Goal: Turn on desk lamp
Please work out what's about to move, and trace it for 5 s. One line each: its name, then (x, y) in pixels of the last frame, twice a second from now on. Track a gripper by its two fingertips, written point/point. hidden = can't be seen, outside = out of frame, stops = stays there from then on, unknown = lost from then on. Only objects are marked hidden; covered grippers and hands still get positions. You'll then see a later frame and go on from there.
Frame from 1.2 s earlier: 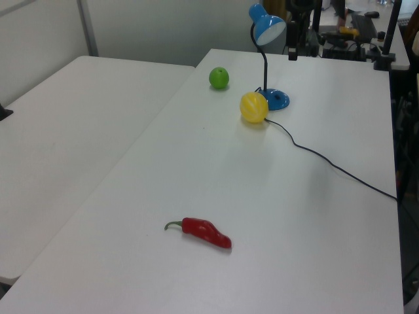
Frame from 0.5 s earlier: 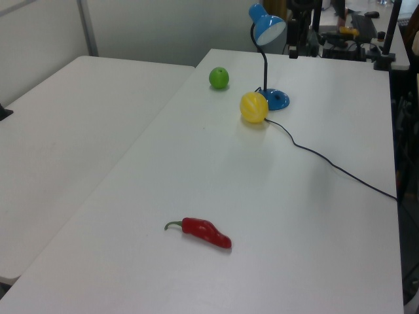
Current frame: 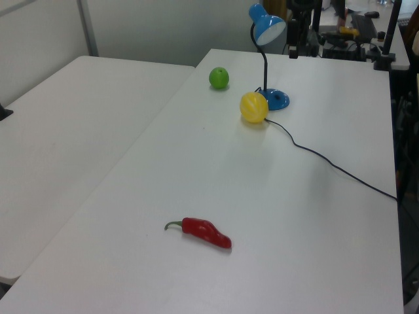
gripper: (302, 45)/(294, 58) (299, 53)/(296, 58) (298, 56)/(298, 56) (298, 59)/(298, 59) (302, 83)/(302, 83) (293, 89)/(293, 89) (285, 98)/(285, 98) (281, 95)/(280, 95) (278, 94)/(278, 94) stops

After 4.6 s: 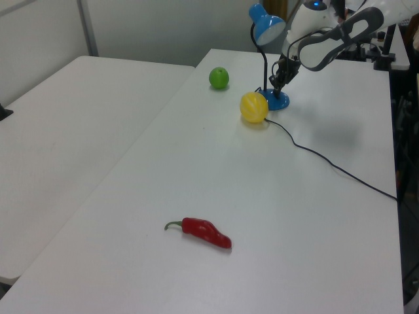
gripper: (276, 93)/(276, 93) (276, 93)/(276, 93) (276, 93)/(276, 93) (277, 93)/(277, 93) (276, 90)/(276, 90) (275, 86)/(275, 86) (280, 86)/(280, 86) (288, 71)/(287, 71) (294, 64)/(294, 65) (298, 55)/(292, 65) (300, 49)/(292, 63)

